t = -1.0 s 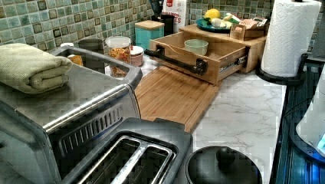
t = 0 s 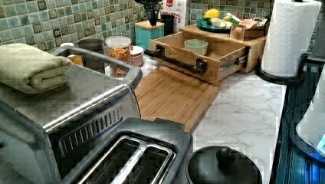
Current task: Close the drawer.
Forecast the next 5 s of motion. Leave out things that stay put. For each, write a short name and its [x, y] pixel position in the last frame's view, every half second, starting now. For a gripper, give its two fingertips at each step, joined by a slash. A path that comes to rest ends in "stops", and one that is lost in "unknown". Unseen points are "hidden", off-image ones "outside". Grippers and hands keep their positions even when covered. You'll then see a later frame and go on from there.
wooden drawer with black handle: [199, 55] [199, 55] [199, 55] [199, 55] [199, 55] [200, 55] [202, 53] [205, 52] [212, 49] [221, 45] [224, 44]
small light green bowl: [196, 48] [196, 48] [196, 48] [196, 48] [196, 48] [196, 48] [199, 47] [202, 46] [208, 44] hidden hidden
black robot gripper: [152, 26]/[155, 26] [149, 38]/[152, 37] [145, 51]/[148, 50] [149, 60]/[152, 59] [152, 65]/[155, 64] [154, 64]/[157, 63] [162, 62]/[165, 61] [168, 60]/[171, 59] [176, 56]/[179, 55] [189, 52]/[192, 51] [193, 50]/[196, 50]

